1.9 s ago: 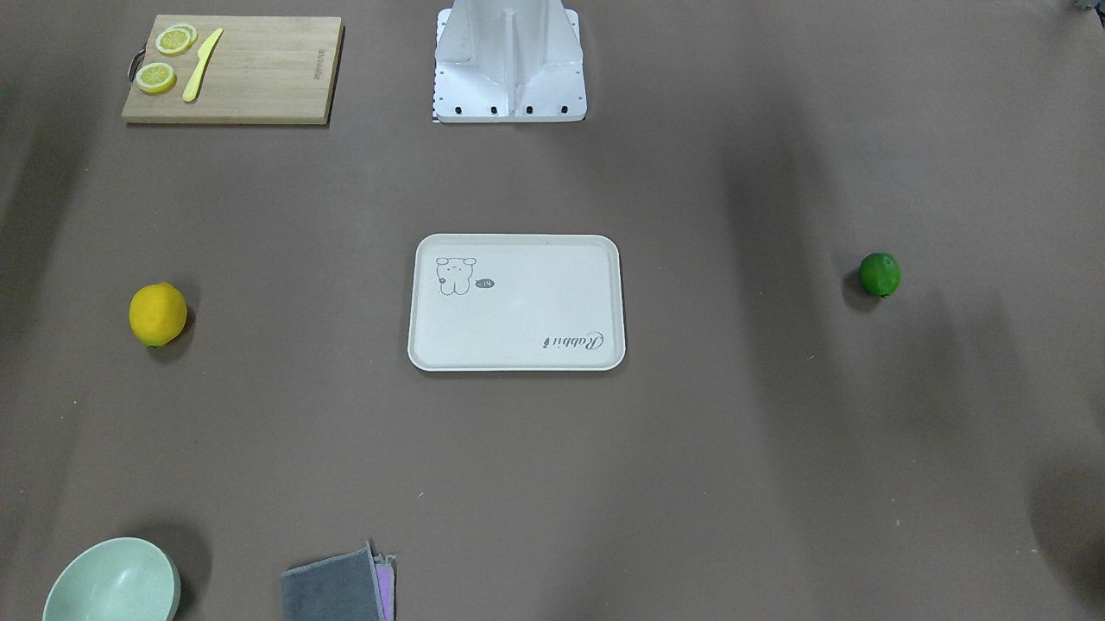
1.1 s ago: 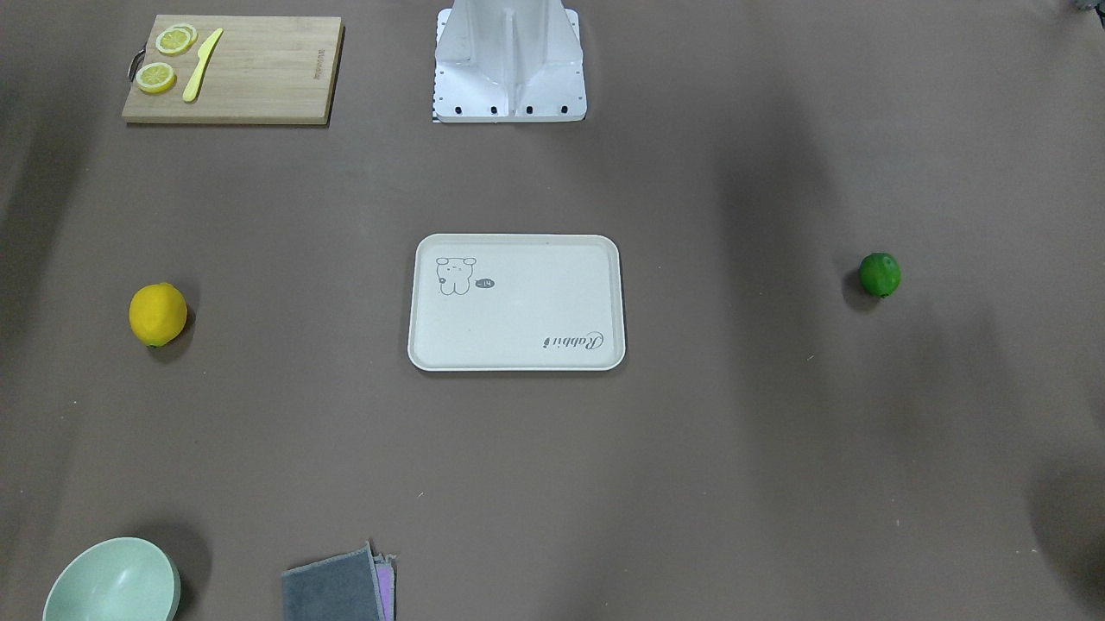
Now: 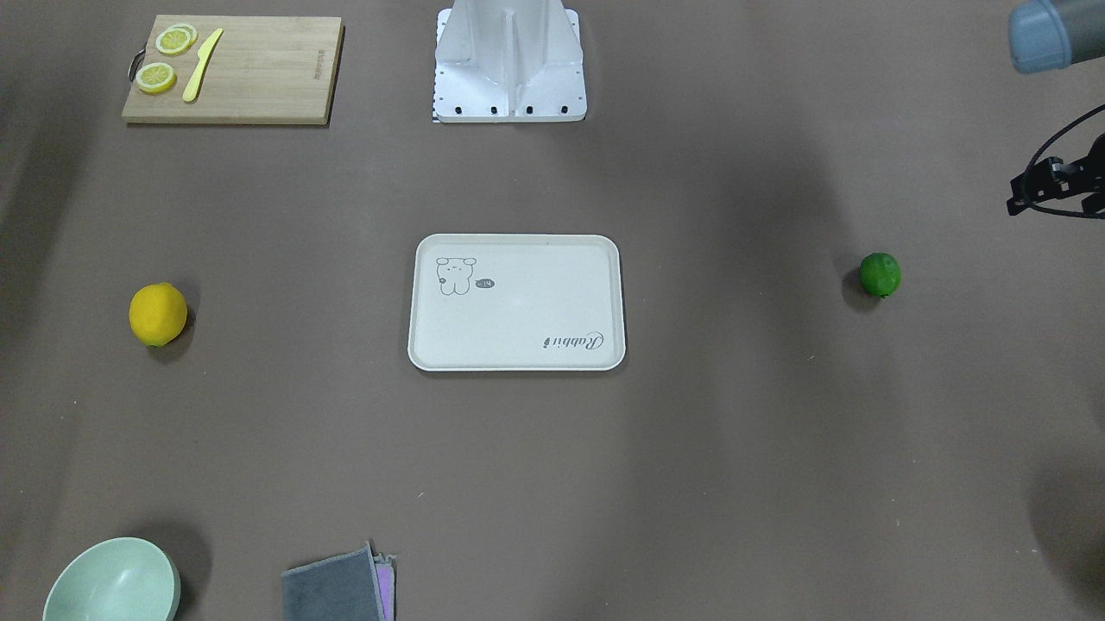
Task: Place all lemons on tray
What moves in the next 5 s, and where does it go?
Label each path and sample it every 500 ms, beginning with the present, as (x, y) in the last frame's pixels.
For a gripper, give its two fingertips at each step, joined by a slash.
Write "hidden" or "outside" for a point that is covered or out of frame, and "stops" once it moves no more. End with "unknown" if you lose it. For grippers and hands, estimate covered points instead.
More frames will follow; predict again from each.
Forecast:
yellow lemon: (157, 314) (157, 314) (157, 314) (157, 314) (157, 314) (157, 314) (157, 314) (157, 314) (168, 320) (201, 331) (293, 316)
green lime: (879, 274) (879, 274) (879, 274) (879, 274) (879, 273) (878, 269) (878, 264) (876, 257) (858, 247) (820, 244) (718, 221)
robot's left gripper: (1082, 209)/(1013, 209) (997, 229)/(931, 229) (958, 250)/(895, 252) (932, 265)/(874, 267) (921, 271)/(866, 273) (915, 273)/(866, 275) (898, 274)/(871, 275) (892, 258)/(865, 260) (880, 247)/(850, 249) (836, 241)/(801, 244) (740, 221)/(703, 224)
robot's right gripper: outside outside outside (57, 307)/outside (152, 307)/(89, 306) (168, 307)/(105, 306) (180, 305)/(118, 305) (187, 305)/(127, 306) (184, 309)/(140, 311) (232, 319)/(188, 322) (313, 309)/(270, 314)

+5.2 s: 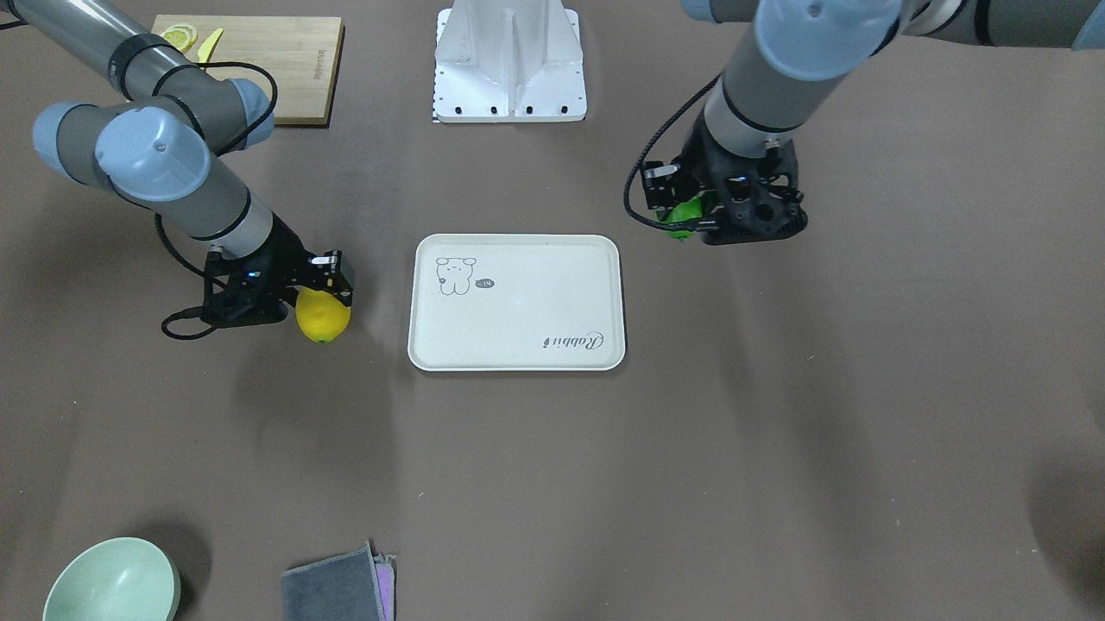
yellow lemon: (323, 310) (390, 306) (457, 302) (485, 300) stops
green lime: (684, 214) (639, 215) (595, 215) (577, 233) (582, 264) (586, 295) stops
robot's left gripper: (700, 212)/(664, 215) (615, 195)/(580, 197) (589, 203)/(556, 205) (593, 242)/(561, 244) (594, 291)/(564, 293) (601, 303)/(572, 305) (631, 300)/(574, 305) (731, 273)/(663, 275) (869, 260)/(799, 256) (1010, 234)/(938, 227) outside/(1053, 194)
robot's right gripper: (346, 301)/(304, 306) (446, 285)/(405, 289) (494, 288)/(454, 292) (461, 284)/(405, 287) (345, 282)/(286, 285) (209, 288)/(148, 288) (42, 260)/outside outside outside outside outside

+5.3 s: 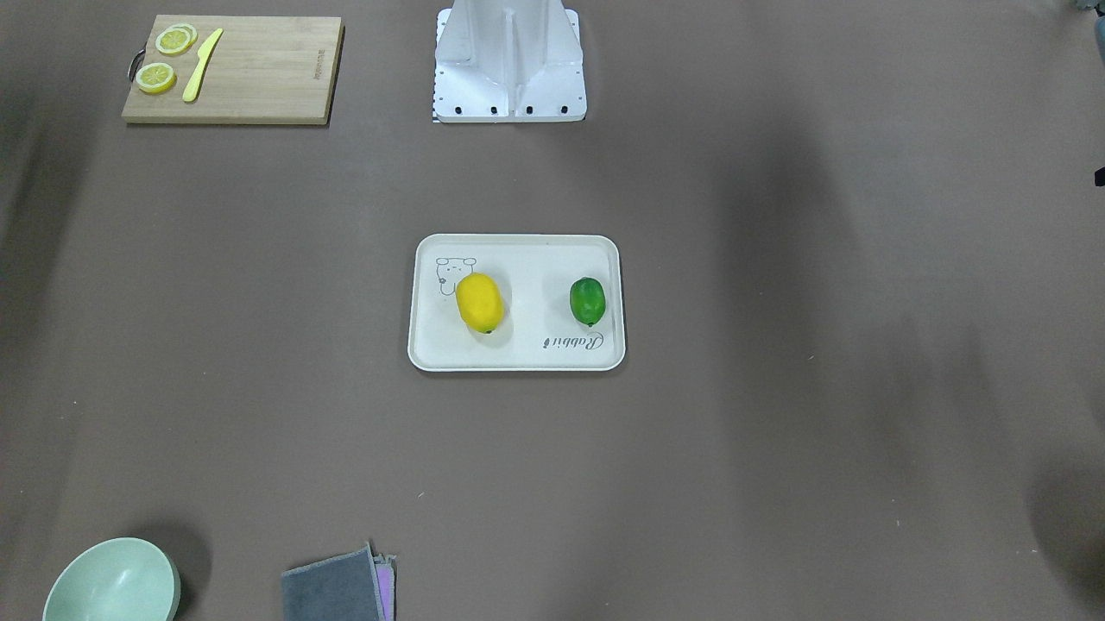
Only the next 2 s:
robot's left gripper: outside/(1097, 180) outside outside outside outside

